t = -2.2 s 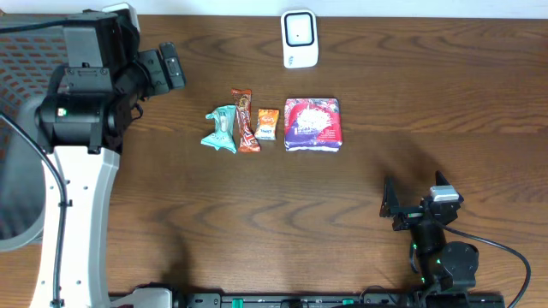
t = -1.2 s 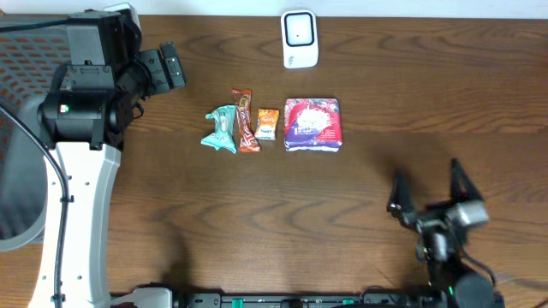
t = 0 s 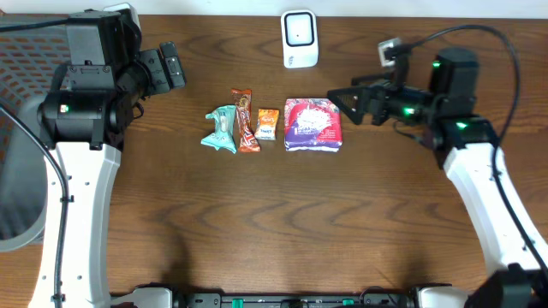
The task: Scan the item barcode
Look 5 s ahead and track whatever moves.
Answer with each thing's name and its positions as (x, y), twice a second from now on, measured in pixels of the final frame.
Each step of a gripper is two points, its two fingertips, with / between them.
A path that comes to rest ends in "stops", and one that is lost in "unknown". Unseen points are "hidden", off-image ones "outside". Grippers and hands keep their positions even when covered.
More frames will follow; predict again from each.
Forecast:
purple and red soft pack: (313, 125) (313, 125) (313, 125) (315, 125) (317, 126) (357, 110) (353, 115) (323, 128) (303, 136) stops
robot's right gripper: (327, 93)/(348, 85) (325, 98)/(363, 102) (327, 120)/(352, 121) (315, 122)/(340, 122) (329, 129)/(330, 129) (378, 102)/(379, 102) (374, 114)/(375, 114) (299, 127)/(318, 118) (282, 115)/(311, 103) (276, 115)/(303, 107) (259, 125)/(286, 112)

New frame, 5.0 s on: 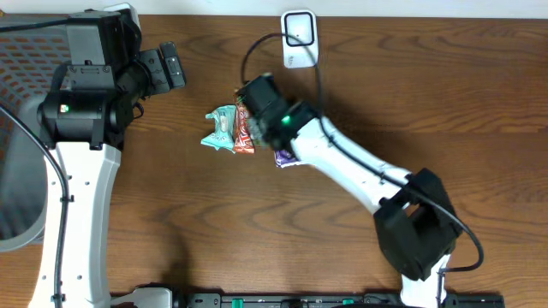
purple and red soft pack: (301, 139) (303, 135) (306, 134) (308, 119) (311, 110) (319, 129) (336, 128) (342, 128) (346, 129) (349, 129) (340, 133)
robot's right gripper: (260, 124)/(287, 111) (273, 137)/(293, 128) (287, 131)/(287, 131) (302, 89)/(302, 89) (304, 92)/(304, 92) (329, 115)/(332, 117) (350, 112)/(369, 119) (361, 111)/(385, 119) (360, 102)/(387, 108) (344, 113)/(369, 108) (341, 128)/(357, 129)

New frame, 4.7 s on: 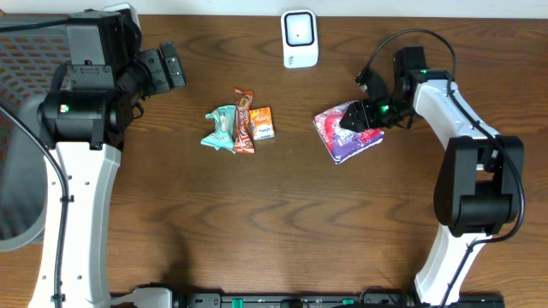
purple and red soft pack: (348, 131) (334, 135) (313, 133) (313, 133) (309, 131) (307, 44) (296, 26) (316, 21) (394, 45) (476, 71) (521, 112)
robot's right gripper: (342, 123)/(360, 120) (329, 116)/(343, 123) (313, 97)/(341, 105) (308, 124)/(336, 122) (314, 130)/(314, 131) (315, 43)/(316, 44) (299, 12)/(301, 13) (321, 22)/(322, 23) (349, 12)/(350, 13) (492, 76)/(493, 77) (527, 79)/(541, 110)

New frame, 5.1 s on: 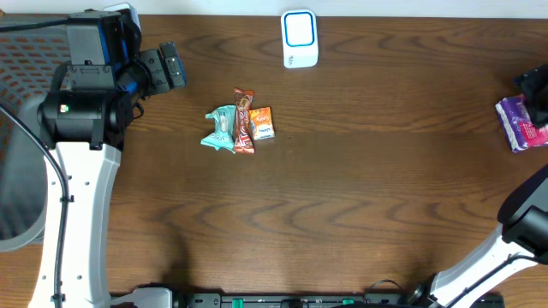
small orange packet: (261, 123) (261, 123) (261, 123) (261, 123) (261, 123) (261, 124) (262, 124) (268, 116) (287, 104) (304, 90) (308, 72)
robot's right gripper: (516, 75)/(530, 104) (380, 73)/(405, 89) (279, 102)/(311, 96) (267, 123)/(288, 120) (262, 126)/(281, 124) (259, 119)/(275, 118) (262, 125)/(262, 125) (280, 107)/(280, 107) (297, 97)/(297, 97) (309, 92)/(309, 92) (310, 91)/(310, 91)

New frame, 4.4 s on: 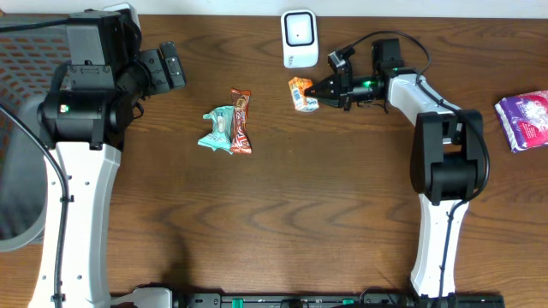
small orange packet: (303, 94) (307, 75) (311, 56) (314, 38) hidden hidden hidden hidden hidden (486, 98) (486, 98)
robot's right gripper: (307, 92)/(307, 92) (310, 91)/(310, 91) (310, 92)/(310, 92) (313, 38)/(313, 38) (304, 16)/(304, 16) (304, 20)/(304, 20) (316, 20)/(316, 20) (416, 44)/(416, 44) (489, 79)/(512, 85) (458, 75)/(483, 88) (359, 55)/(380, 65)

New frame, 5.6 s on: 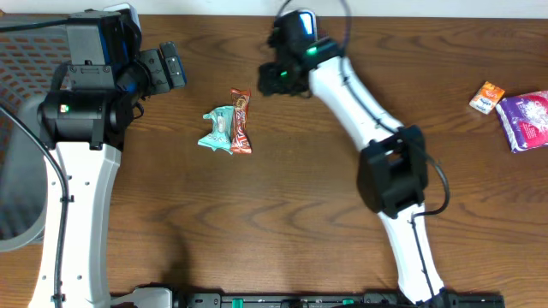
red-brown snack bar: (241, 121) (241, 121) (243, 121) (265, 109) (289, 64) (315, 38) (342, 40) (375, 48) (432, 84) (480, 116) (500, 127)
robot's right gripper: (259, 87)/(281, 84) (234, 114)/(257, 109) (237, 131)/(256, 125) (263, 121)/(263, 121) (287, 69)/(287, 69) (297, 41)/(297, 41) (305, 49)/(305, 49) (411, 57)/(411, 57) (467, 100)/(467, 100) (484, 124)/(484, 124) (500, 137)/(531, 152)

